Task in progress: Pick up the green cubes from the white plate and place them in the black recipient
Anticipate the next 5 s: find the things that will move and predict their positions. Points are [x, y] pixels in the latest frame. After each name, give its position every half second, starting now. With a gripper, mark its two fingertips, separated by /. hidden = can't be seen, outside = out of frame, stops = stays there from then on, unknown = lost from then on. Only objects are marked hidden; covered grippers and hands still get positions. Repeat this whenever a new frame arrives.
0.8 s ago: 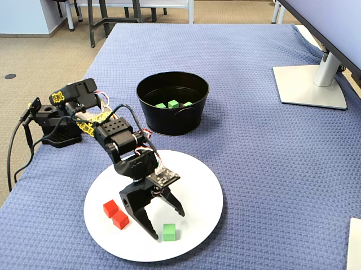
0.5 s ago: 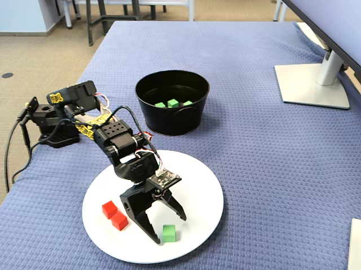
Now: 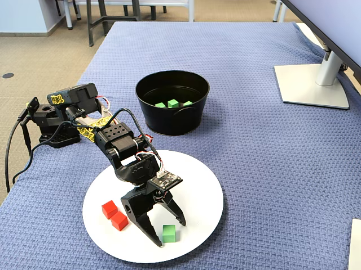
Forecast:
green cube: [169, 233] [169, 233] [169, 233] [168, 234] [167, 218] [166, 175] [166, 132] [166, 94] [170, 77] [175, 83] hidden
gripper: [163, 247]/[179, 235] [165, 250]/[180, 238] [165, 248]/[176, 240] [164, 247]/[170, 242] [163, 245]/[165, 244] [160, 241]/[162, 239] [165, 169]/[167, 168] [161, 82]/[163, 80] [172, 87]/[174, 86] [171, 85]/[186, 78] [136, 98]/[136, 98]

